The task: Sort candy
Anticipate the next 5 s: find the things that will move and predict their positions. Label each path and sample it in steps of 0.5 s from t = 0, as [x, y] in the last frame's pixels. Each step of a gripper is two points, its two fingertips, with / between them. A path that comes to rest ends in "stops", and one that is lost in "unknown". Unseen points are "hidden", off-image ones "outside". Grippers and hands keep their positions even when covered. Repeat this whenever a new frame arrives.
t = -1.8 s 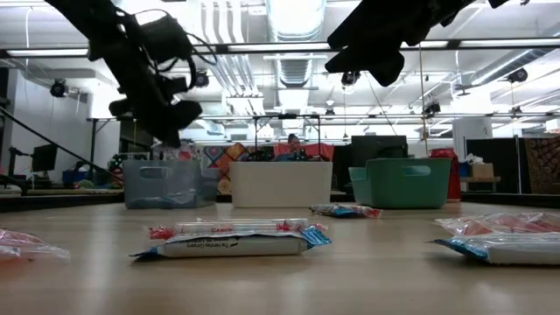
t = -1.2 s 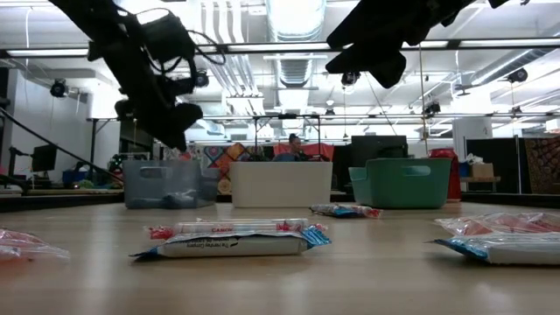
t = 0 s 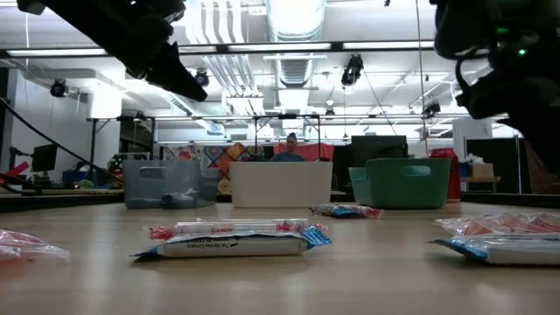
pink candy roll: hidden hidden hidden hidden hidden [328, 17] [317, 17] [297, 19] hidden [296, 157] hidden
robot's left gripper: [201, 97]/[203, 97] [201, 97]/[203, 97] [201, 96]/[203, 97] [202, 96]/[205, 96] [207, 97]/[210, 97] [210, 96]/[214, 94] [224, 71]/[226, 63] [232, 71]/[234, 62] [184, 74]/[182, 62] [181, 62]/[179, 53] [181, 63]/[180, 54]
robot's right gripper: outside outside outside outside outside [371, 84]/[370, 84] outside outside [295, 95]/[296, 95] [296, 149]/[298, 150] [282, 144]/[293, 148]

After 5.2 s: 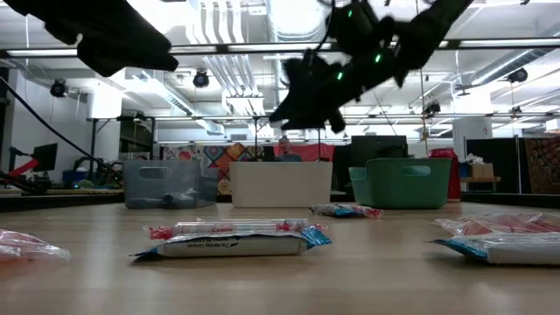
orange candy in clear wrapper: [19, 246] [19, 246] [19, 246] [19, 246] [21, 242] [42, 193] [144, 55] [205, 15] [216, 18] [219, 22] [234, 33]
robot's left gripper: [174, 64]/[169, 51] [105, 86]/[70, 61] [87, 180]/[15, 170] [69, 203]/outside [54, 244]/outside [14, 238]/[10, 239] [156, 50]/[154, 49] [214, 20]/[214, 20] [233, 14]/[233, 13] [234, 16]/[234, 15] [231, 24]/[231, 19]
robot's right gripper: [271, 120]/[282, 127] [288, 82]/[294, 94] [316, 67]/[320, 88] [378, 93]/[376, 112] [378, 95]/[377, 114] [359, 99]/[360, 112] [290, 14]/[287, 31] outside outside/[239, 6] [237, 2]/[237, 3] [246, 20]/[246, 20]

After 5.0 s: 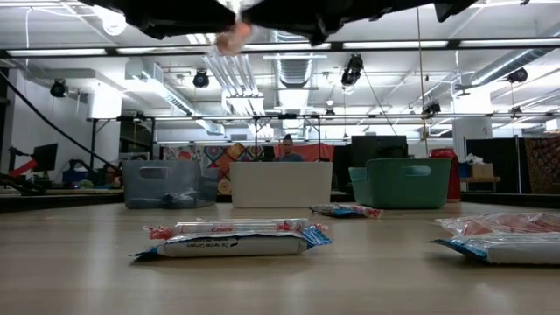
white and blue candy bar: hidden hidden hidden hidden hidden hidden hidden hidden hidden [14, 211] [58, 159]
robot's left gripper: [231, 24]/[231, 19] [212, 42]/[210, 37] [211, 42]/[210, 36] [148, 69]/[134, 56] outside outside [11, 202]/outside [11, 232]/outside outside outside [21, 164]/[21, 164]
robot's right gripper: [246, 20]/[246, 20] [370, 130]/[371, 130] [385, 153]/[390, 152] [346, 101]/[352, 102] [344, 85]/[349, 87] [344, 83]/[349, 86] [346, 79]/[351, 83] [346, 77]/[352, 81] [342, 83]/[348, 87] [335, 90]/[340, 93] [338, 84]/[343, 87]

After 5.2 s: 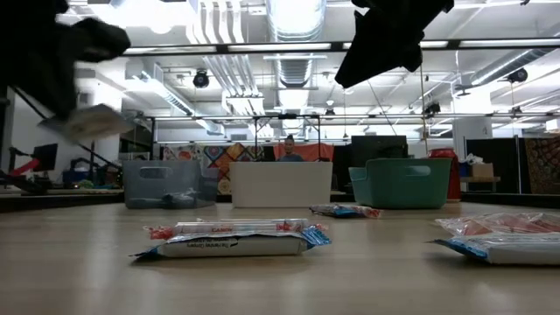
white and blue candy bar: [87, 124] [157, 112] [160, 178] [160, 191] stops
red candy in clear wrapper: [520, 224] [520, 224] [520, 224] [520, 224] [520, 224] [520, 224] [520, 224] [508, 207] [488, 178] [469, 150] [372, 81]
orange candy in clear wrapper: [479, 227] [479, 227] [479, 227] [479, 227] [479, 227] [479, 227] [479, 227] [475, 227] [469, 227] [463, 227] [462, 227]
robot's left gripper: [72, 121]/[72, 121] [151, 103]/[151, 103] [163, 133]/[163, 133] [183, 73]/[183, 73] [175, 42]/[175, 42] [176, 53]/[176, 53] [176, 54]/[176, 54] [175, 58]/[175, 58] [175, 58]/[175, 58] [184, 62]/[184, 62] [194, 61]/[194, 61]
robot's right gripper: [340, 82]/[344, 85] [340, 81]/[344, 85] [342, 85]/[346, 88] [342, 85]/[346, 88] [361, 36]/[361, 51] [498, 104]/[501, 111] [531, 169]/[538, 174] [518, 213]/[543, 218] [504, 222]/[511, 223] [475, 168]/[475, 168] [368, 77]/[368, 77]

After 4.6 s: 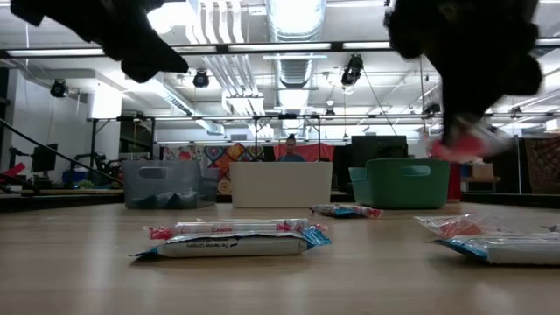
red candy in clear wrapper: [465, 144] [376, 94] [394, 144] hidden hidden hidden hidden hidden hidden hidden hidden
pink candy roll: [262, 225] [262, 225] [262, 225] [262, 225] [262, 225] [262, 225] [262, 225] [262, 225] [263, 224] [268, 211] [267, 155]
robot's left gripper: [185, 68]/[185, 68] [196, 57]/[196, 57] [203, 53]/[203, 53] [203, 55]/[203, 55] [217, 79]/[217, 79] [240, 120]/[238, 117] [257, 168]/[248, 161] [260, 207]/[251, 204] [254, 224]/[250, 226] [251, 228]/[250, 229] [250, 163]/[249, 163]
robot's right gripper: [453, 144]/[453, 144] [366, 82]/[366, 82] [398, 142]/[399, 142] [390, 146]/[397, 143] [361, 121]/[367, 120] [349, 98]/[354, 99] [356, 91]/[361, 92] [358, 92]/[363, 94] [356, 91]/[362, 93] [359, 97]/[364, 99] [361, 102]/[366, 104]

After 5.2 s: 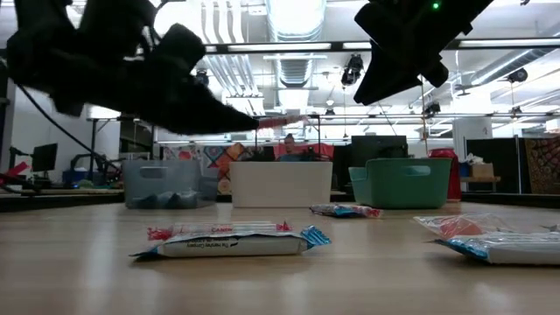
pink candy roll: [265, 123] [267, 142] [269, 152] hidden hidden hidden hidden hidden hidden hidden hidden
white and blue candy bar: [335, 210] [335, 210] [335, 210] [335, 210] [335, 210] [335, 210] [335, 210] [335, 210] [331, 210] [322, 207] [278, 174]
robot's left gripper: [255, 127]/[255, 127] [253, 139]/[254, 139] [257, 148]/[259, 148] [258, 147]/[263, 147] [266, 116]/[269, 115] [225, 48]/[225, 43] [193, 39]/[191, 32] [192, 45]/[190, 40] [195, 49]/[193, 43] [205, 60]/[203, 54] [212, 79]/[206, 74]
robot's right gripper: [358, 101]/[364, 102] [357, 99]/[363, 101] [357, 99]/[362, 101] [356, 99]/[362, 101] [355, 100]/[362, 104] [335, 124]/[342, 127] [314, 156]/[323, 158] [319, 194]/[337, 194] [323, 217]/[342, 215] [320, 212]/[325, 212] [278, 173]/[281, 175]

